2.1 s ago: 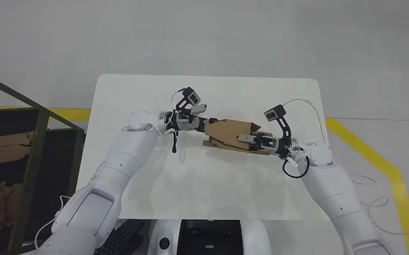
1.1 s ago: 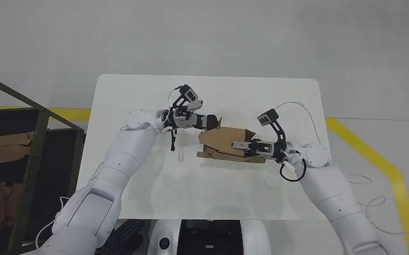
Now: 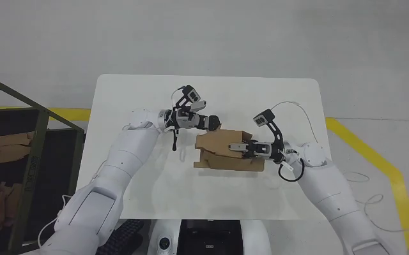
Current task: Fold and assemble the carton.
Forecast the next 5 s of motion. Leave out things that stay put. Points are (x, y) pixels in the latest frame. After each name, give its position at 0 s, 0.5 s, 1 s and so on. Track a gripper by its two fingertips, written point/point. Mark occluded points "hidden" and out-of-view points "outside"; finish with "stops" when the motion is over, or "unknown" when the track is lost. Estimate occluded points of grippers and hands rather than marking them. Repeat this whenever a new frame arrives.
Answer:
brown cardboard carton: (229, 150) (232, 145) (234, 140) (238, 133) (241, 127) (240, 122) (240, 120) (240, 121) (242, 123) (241, 129) (238, 135)
robot's right gripper: (229, 146)/(229, 146) (228, 146)/(228, 146) (234, 138)/(234, 138) (239, 127)/(239, 127) (243, 119)/(242, 119) (239, 116)/(239, 116) (237, 117)/(237, 117) (233, 120)/(233, 121) (236, 119)/(236, 120) (239, 124)/(238, 124) (235, 131)/(235, 131)

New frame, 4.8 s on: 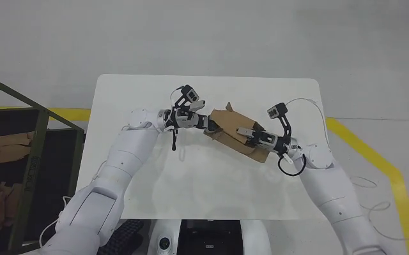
brown cardboard carton: (238, 134) (238, 138) (240, 135) (243, 133) (245, 131) (246, 129) (247, 125) (242, 124) (237, 124) (240, 124) (243, 125)
robot's left gripper: (219, 124)/(203, 102) (218, 123)/(202, 101) (225, 128)/(211, 106) (213, 117)/(195, 95) (213, 123)/(195, 101) (211, 120)/(195, 98) (217, 129)/(203, 108) (221, 128)/(206, 105) (220, 125)/(204, 102) (220, 125)/(204, 102) (216, 123)/(198, 101)
robot's right gripper: (237, 130)/(237, 130) (233, 134)/(233, 134) (227, 134)/(227, 134) (239, 127)/(239, 128) (243, 128)/(243, 128) (244, 128)/(244, 128) (248, 121)/(248, 121) (239, 124)/(238, 124) (234, 130)/(234, 130) (229, 135)/(229, 135) (240, 124)/(240, 124)

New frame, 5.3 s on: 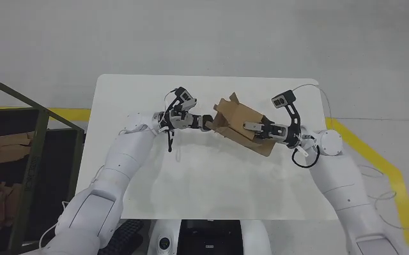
brown cardboard carton: (245, 126) (241, 130) (237, 134) (234, 138) (234, 137) (239, 133) (245, 127) (243, 127) (238, 131) (237, 132) (236, 139)
robot's right gripper: (243, 125)/(243, 125) (236, 135)/(236, 135) (232, 137)/(232, 137) (228, 140)/(228, 140) (226, 141)/(226, 141) (234, 134)/(234, 134) (244, 121)/(243, 121) (236, 121)/(236, 122) (231, 130)/(231, 130) (231, 130)/(231, 130) (231, 137)/(231, 137)

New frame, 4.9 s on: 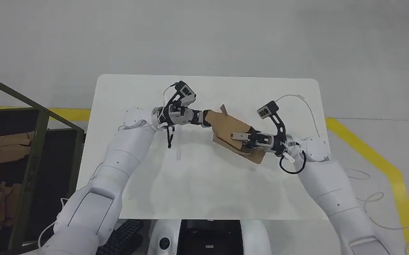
brown cardboard carton: (237, 136) (232, 152) (229, 155) (233, 145) (234, 140) (237, 140) (240, 142) stops
robot's left gripper: (214, 119)/(194, 96) (211, 116)/(191, 95) (215, 117)/(195, 95) (215, 121)/(194, 99) (217, 122)/(196, 100) (216, 123)/(196, 100) (217, 125)/(197, 100) (218, 133)/(200, 107) stops
robot's right gripper: (231, 135)/(231, 135) (227, 151)/(227, 151) (223, 153)/(223, 153) (228, 141)/(228, 141) (229, 139)/(229, 139) (232, 138)/(232, 138) (235, 141)/(235, 141) stops

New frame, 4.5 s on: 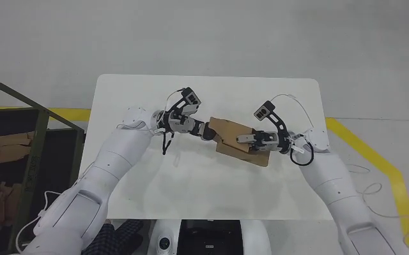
robot's left gripper: (216, 133)/(197, 107) (217, 134)/(199, 108) (222, 137)/(203, 110) (223, 139)/(205, 112) (222, 138)/(204, 111) (221, 138)/(202, 112) (217, 133)/(200, 110) (212, 133)/(205, 119) (212, 140)/(215, 131) (213, 140)/(218, 131) (212, 143)/(216, 132)
robot's right gripper: (236, 139)/(236, 139) (234, 140)/(234, 141) (234, 143)/(234, 143) (233, 144)/(233, 144) (232, 148)/(232, 148) (232, 148)/(232, 148) (232, 148)/(232, 148) (235, 145)/(235, 145) stops

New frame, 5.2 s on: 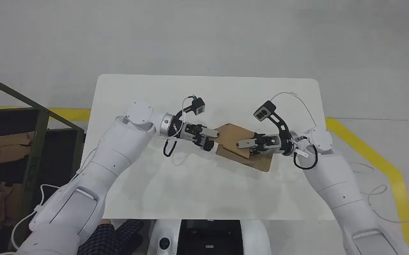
brown cardboard carton: (244, 147) (245, 147) (242, 148) (242, 148) (244, 147) (248, 148) (253, 142) (255, 140) (255, 140) (251, 137) (247, 136)
robot's left gripper: (213, 145)/(217, 134) (215, 148)/(220, 138) (218, 149)/(223, 138) (219, 149)/(224, 139) (217, 142)/(220, 131) (212, 118)/(211, 119) (211, 107)/(211, 130) (211, 106)/(210, 132) (211, 103)/(213, 132) (215, 107)/(218, 143) (216, 114)/(216, 153)
robot's right gripper: (237, 145)/(236, 145) (238, 143)/(238, 143) (236, 145)/(236, 145) (236, 145)/(235, 145) (238, 144)/(237, 144) (239, 146)/(239, 146) (243, 139)/(243, 139) (246, 133)/(245, 133) (246, 134)/(246, 135) (243, 130)/(242, 131) (239, 131)/(239, 131)

